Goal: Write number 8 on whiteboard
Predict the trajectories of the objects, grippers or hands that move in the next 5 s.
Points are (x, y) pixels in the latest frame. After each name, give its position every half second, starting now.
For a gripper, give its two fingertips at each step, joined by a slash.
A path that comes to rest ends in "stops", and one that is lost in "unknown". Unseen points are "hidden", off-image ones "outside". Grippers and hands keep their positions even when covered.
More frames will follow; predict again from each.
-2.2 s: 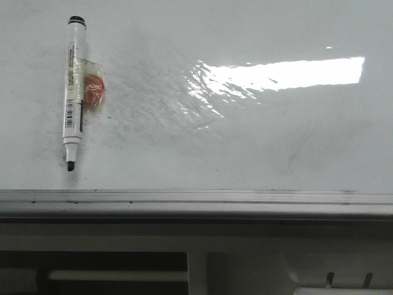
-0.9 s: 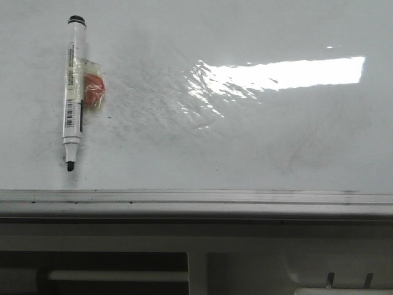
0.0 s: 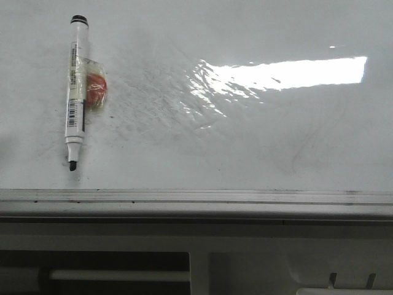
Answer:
white marker with taped red magnet: (76, 92) (76, 92) (110, 103) (144, 114) (175, 122) (188, 118) (236, 48) (271, 3) (280, 2) (290, 11) (313, 56)
left gripper: outside (82, 123)/(48, 140) (103, 147)/(79, 141) (124, 170)/(110, 142) (142, 189)/(137, 141) (148, 190)/(144, 136) outside outside outside outside outside
right gripper: outside outside outside outside (183, 101)/(200, 94) (167, 89)/(200, 88) outside outside outside (275, 5)/(294, 1) (291, 41)/(314, 39)

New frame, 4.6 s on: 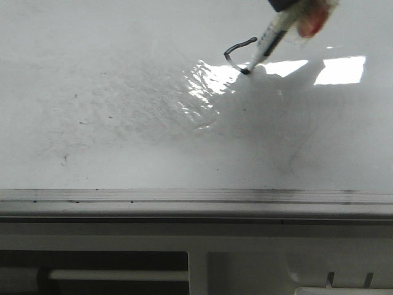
white marker with taped red magnet: (292, 14) (318, 66) (302, 34) (289, 7) (285, 5) (286, 8) (287, 11) (262, 18) (219, 30) (197, 34) (162, 35)
left gripper: outside outside outside outside outside outside outside (142, 79)/(111, 70) (226, 102)/(192, 85) (210, 107)/(178, 89) (176, 95)/(147, 87)
right gripper: (275, 5)/(294, 1) (295, 50)/(319, 48) outside outside outside outside outside outside outside outside outside

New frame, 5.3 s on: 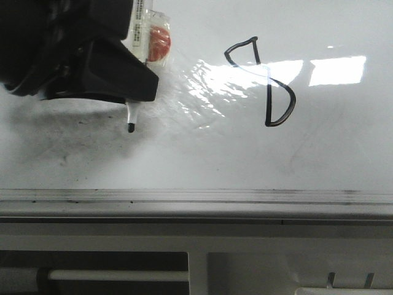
white marker with taped red magnet: (140, 36) (148, 41) (156, 45) (156, 48) stops
left gripper: (155, 88)/(129, 86) (163, 85)/(138, 85) (171, 83)/(146, 85) (113, 45)/(70, 57) (78, 23)/(25, 40) outside outside outside outside outside outside

